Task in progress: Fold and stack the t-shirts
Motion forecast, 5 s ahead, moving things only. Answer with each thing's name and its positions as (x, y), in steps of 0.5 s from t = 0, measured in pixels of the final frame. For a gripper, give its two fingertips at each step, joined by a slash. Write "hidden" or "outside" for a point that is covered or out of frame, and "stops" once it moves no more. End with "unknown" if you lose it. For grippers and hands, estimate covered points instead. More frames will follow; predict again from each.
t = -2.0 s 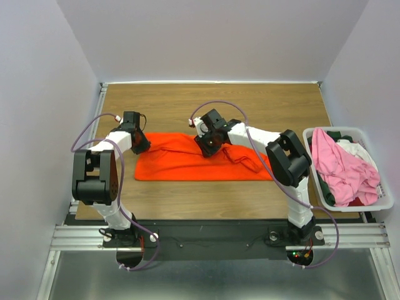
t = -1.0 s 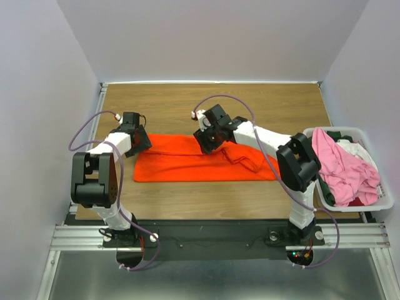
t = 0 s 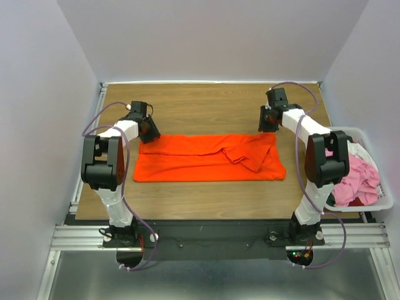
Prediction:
robot's left gripper: (153, 140)/(159, 137) (149, 138)/(154, 134) (144, 136)/(155, 129) (129, 119)/(144, 111) (122, 147)/(139, 139) (125, 148)/(142, 141) (125, 147)/(142, 140) (126, 147)/(144, 140) (159, 149)/(175, 145) (167, 138)/(181, 134) (154, 137)/(164, 133)
robot's right gripper: (261, 130)/(265, 130) (271, 136)/(273, 137) (267, 131)/(272, 133) (231, 137)/(237, 137) (229, 153)/(234, 152) (234, 155)/(239, 153) (234, 154)/(234, 154) (222, 157)/(225, 156) (241, 145)/(249, 145) (271, 139)/(275, 140) (272, 136)/(273, 136)

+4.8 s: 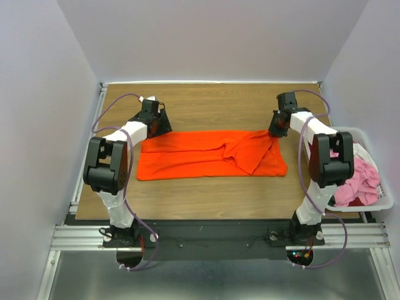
orange t-shirt: (211, 154) (212, 154) (212, 154) (211, 152) (214, 150) (221, 148) (221, 148) (221, 148) (222, 147) (224, 143) (224, 143)
robot's left gripper: (160, 133)/(171, 130) (150, 136)/(160, 132) (147, 130)/(164, 126) (158, 140)/(174, 139) (158, 149)/(172, 143) (184, 177)/(196, 165) (179, 144)/(191, 141) (196, 142)/(203, 141) (202, 156)/(208, 154) (207, 159)/(215, 154) (205, 149)/(218, 146)
robot's right gripper: (272, 135)/(273, 135) (275, 136)/(276, 136) (266, 131)/(275, 135) (257, 158)/(267, 163) (246, 116)/(255, 119) (240, 109)/(250, 110) (250, 133)/(257, 134) (244, 118)/(248, 118) (238, 116)/(243, 116) (230, 108)/(237, 108) (246, 108)/(255, 108)

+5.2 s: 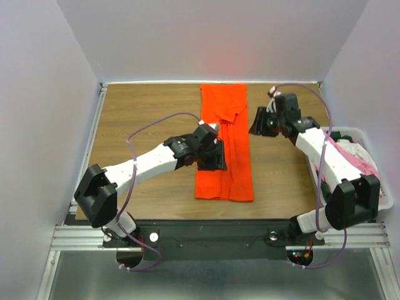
robot's left gripper: (215, 169)/(226, 169) (187, 172)/(198, 169) (181, 176)/(192, 173) (180, 176)/(192, 172) (181, 175)/(192, 172) (181, 175)/(192, 172) (186, 179)/(197, 176) (195, 195)/(201, 193) (196, 202)/(199, 201) (191, 195)/(203, 192) (194, 200)/(205, 198)
robot's right gripper: (249, 131)/(255, 131) (226, 182)/(231, 181) (230, 197)/(235, 196) (227, 194)/(231, 194) (229, 195)/(232, 195) (230, 196)/(230, 196) (226, 198)/(231, 196) (217, 173)/(223, 171) (237, 170)/(243, 170) (250, 189)/(259, 190) (251, 202)/(260, 203)

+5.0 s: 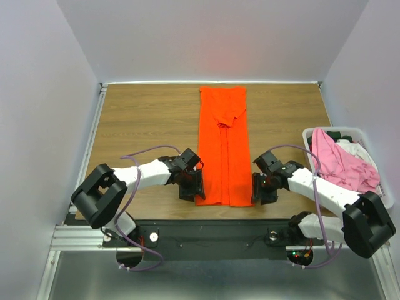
orange t-shirt: (224, 147) (224, 147) (224, 147) (224, 147) (224, 147) (224, 145) (222, 131) (222, 127) (223, 124) stops
robot's left gripper: (194, 200)/(205, 198) (194, 201)/(204, 199) (194, 203)/(204, 202) (194, 203)/(202, 203) (200, 206)/(200, 206) (200, 194)/(201, 194) (196, 151)/(196, 151) (200, 130)/(200, 130) (202, 128)/(202, 128) (202, 125)/(202, 125) (201, 121)/(202, 121)
robot's right gripper: (251, 202)/(260, 203) (248, 202)/(255, 203) (252, 205)/(252, 205) (251, 205)/(251, 205) (251, 205)/(251, 205) (249, 196)/(249, 196) (247, 154)/(247, 154) (249, 130)/(249, 130) (249, 128)/(249, 128) (249, 123)/(249, 123) (250, 122)/(250, 122)

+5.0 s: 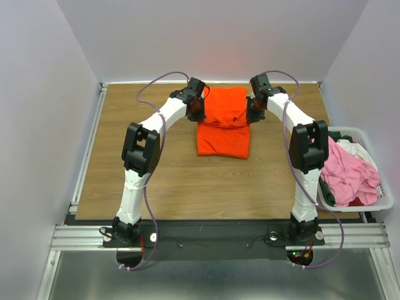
robot's left gripper: (201, 121)/(202, 121) (196, 117)/(207, 117) (185, 122)/(201, 121) (191, 152)/(203, 149) (196, 154)/(206, 151) (200, 154)/(204, 153) (201, 154)/(204, 153) (201, 154)/(202, 154) (196, 154)/(197, 154) (186, 152)/(202, 152) (204, 139)/(208, 139)
robot's right gripper: (250, 122)/(250, 122) (248, 121)/(251, 121) (248, 122)/(260, 124) (246, 148)/(254, 150) (243, 153)/(251, 154) (242, 154)/(249, 156) (242, 157)/(247, 158) (246, 158)/(246, 158) (249, 158)/(249, 158) (244, 134)/(252, 135) (226, 127)/(231, 128)

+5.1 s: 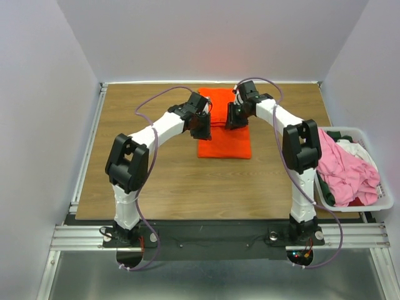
robot's left gripper: (208, 139)/(211, 139) (210, 147)/(213, 147) (209, 149)/(214, 149) (207, 112)/(210, 112) (208, 126)/(208, 126) (190, 124)/(200, 121) (214, 133)/(217, 133) (205, 151)/(207, 151) (203, 143)/(206, 142) (207, 154)/(207, 154) (201, 155)/(201, 155)
robot's right gripper: (225, 128)/(230, 129) (224, 123)/(228, 124) (227, 110)/(232, 110) (241, 110)/(244, 111) (240, 121)/(242, 121) (243, 120)/(245, 120) (243, 132)/(245, 133) (243, 143)/(244, 144) (236, 142)/(236, 142) (234, 152)/(234, 152) (239, 159)/(239, 159)

